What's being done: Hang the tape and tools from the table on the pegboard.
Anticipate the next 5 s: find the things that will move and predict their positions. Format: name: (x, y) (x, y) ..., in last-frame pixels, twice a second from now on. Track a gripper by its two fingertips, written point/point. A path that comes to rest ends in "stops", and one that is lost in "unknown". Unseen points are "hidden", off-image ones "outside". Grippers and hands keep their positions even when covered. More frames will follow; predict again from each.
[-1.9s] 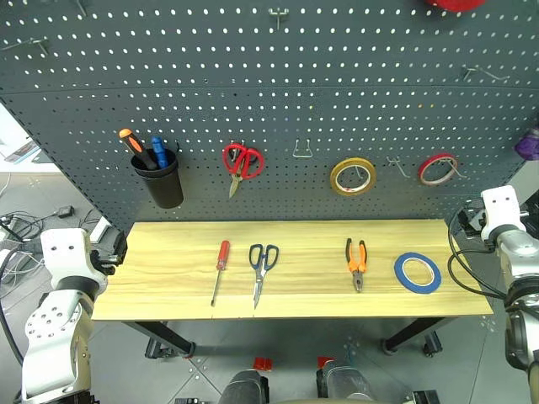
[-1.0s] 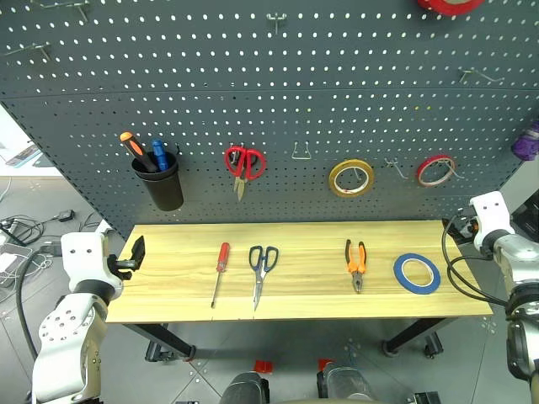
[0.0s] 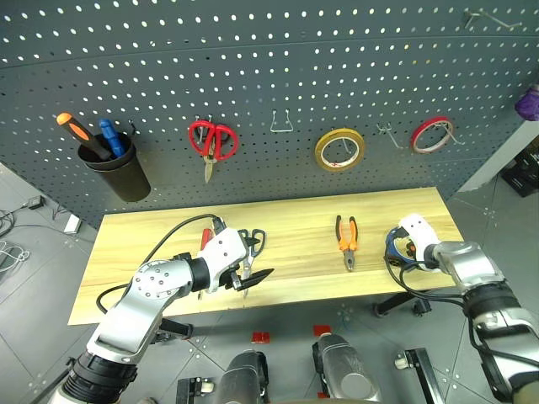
blue tape roll: (408, 247) (397, 230) (387, 214) (382, 169) (390, 137) (376, 145) (381, 144) (380, 143) (380, 143) (381, 141) (391, 138)
orange-handled pliers: (347, 242) (345, 240) (343, 239) (342, 238) (341, 238) (341, 238) (343, 238) (342, 237) (341, 236) (318, 234) (254, 105)
left gripper: (275, 269)/(260, 241) (270, 265)/(253, 236) (265, 260)/(245, 232) (267, 251)/(246, 222) (268, 258)/(252, 224) (247, 292)/(235, 259) (238, 306)/(227, 272) (239, 304)/(227, 271) (240, 302)/(227, 270) (231, 285)/(213, 257) (201, 228)/(174, 207)
right gripper: (396, 237)/(413, 234) (384, 230)/(397, 228) (372, 224)/(381, 222) (361, 189)/(369, 185) (369, 165)/(382, 161) (341, 207)/(379, 201) (327, 232)/(360, 228) (330, 233)/(354, 230) (334, 234)/(349, 232) (315, 238)/(325, 234) (253, 133)/(268, 126)

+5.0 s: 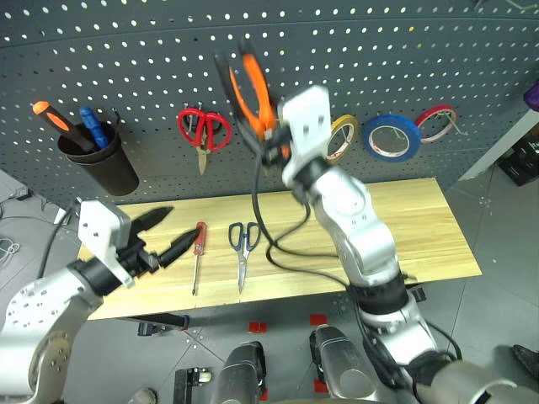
blue tape roll: (391, 138) (398, 133) (399, 132) (398, 132) (403, 134) (399, 132) stops
orange-handled pliers: (254, 105) (252, 38) (273, 77) (287, 84) (292, 82) (289, 80) (286, 80) (284, 80) (288, 80) stops
blue-handled scissors: (243, 252) (243, 248) (246, 245) (246, 245) (248, 244) (246, 243) (239, 244) (229, 246) (194, 188) (187, 146) (205, 138)
left gripper: (201, 228)/(174, 207) (224, 193)/(193, 178) (236, 191)/(205, 174) (227, 187)/(195, 176) (240, 227)/(203, 226) (253, 247)/(223, 245) (245, 255)/(226, 253) (225, 259)/(217, 256) (188, 208)/(181, 206) (182, 171)/(175, 170) (197, 160)/(190, 158)
right gripper: (253, 133)/(268, 126) (245, 66)/(258, 61) (269, 104)/(281, 98) (266, 140)/(299, 133) (264, 256)/(275, 215) (269, 271)/(277, 231) (275, 262)/(285, 222) (285, 246)/(296, 206) (284, 226)/(296, 174) (276, 211)/(285, 156) (269, 207)/(278, 152)

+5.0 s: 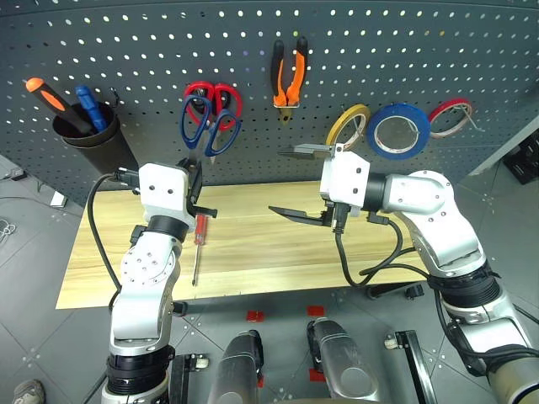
blue tape roll: (398, 131) (399, 132) (398, 131) (399, 130) (402, 128) (398, 126) (393, 124) (385, 127) (376, 130) (355, 130) (349, 132)
orange-handled pliers: (289, 80) (290, 80) (288, 79) (288, 78) (287, 77) (281, 76) (274, 75) (270, 80) (264, 87) (241, 92) (235, 98)
blue-handled scissors: (205, 138) (211, 135) (208, 136) (209, 134) (211, 127) (204, 126) (195, 127) (194, 131) (191, 136) (169, 145) (165, 151)
red-handled screwdriver: (199, 244) (200, 244) (199, 244) (198, 244) (198, 243) (181, 232) (160, 219) (104, 163) (18, 77) (24, 65) (10, 98)
left gripper: (197, 160)/(190, 158) (202, 157)/(195, 155) (200, 159)/(192, 157) (198, 184)/(184, 182) (195, 222)/(169, 220) (183, 219)/(159, 217) (168, 206)/(151, 203) (116, 149)/(97, 147) (30, 56)/(13, 61) (35, 45)/(11, 47) (15, 54)/(4, 58)
right gripper: (269, 207)/(278, 152) (265, 206)/(277, 152) (253, 187)/(269, 132) (245, 197)/(262, 146) (234, 219)/(255, 177) (233, 224)/(251, 182) (234, 225)/(249, 180) (230, 208)/(247, 163) (218, 183)/(240, 141) (196, 179)/(222, 138) (177, 173)/(205, 128)

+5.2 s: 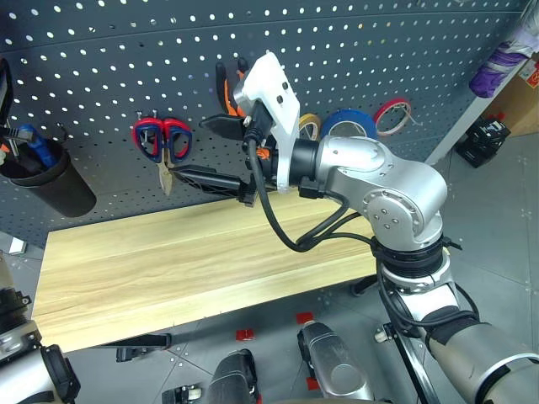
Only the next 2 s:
blue tape roll: (348, 133) (349, 136) (356, 145) (366, 156) (379, 167)
orange-handled pliers: (235, 100) (236, 104) (250, 112) (268, 121) (288, 130)
blue-handled scissors: (164, 152) (164, 154) (181, 159) (200, 163) (221, 166)
red-handled screwdriver: (3, 116) (28, 156) (79, 155) (111, 155) (144, 153)
left gripper: (4, 59)/(0, 64) (0, 112)/(0, 109) (46, 146)/(28, 150) (103, 198)/(63, 205) (137, 231)/(88, 240)
right gripper: (169, 170)/(199, 124) (165, 170)/(195, 122) (207, 187)/(237, 149) (261, 209)/(290, 182) (304, 222)/(334, 205)

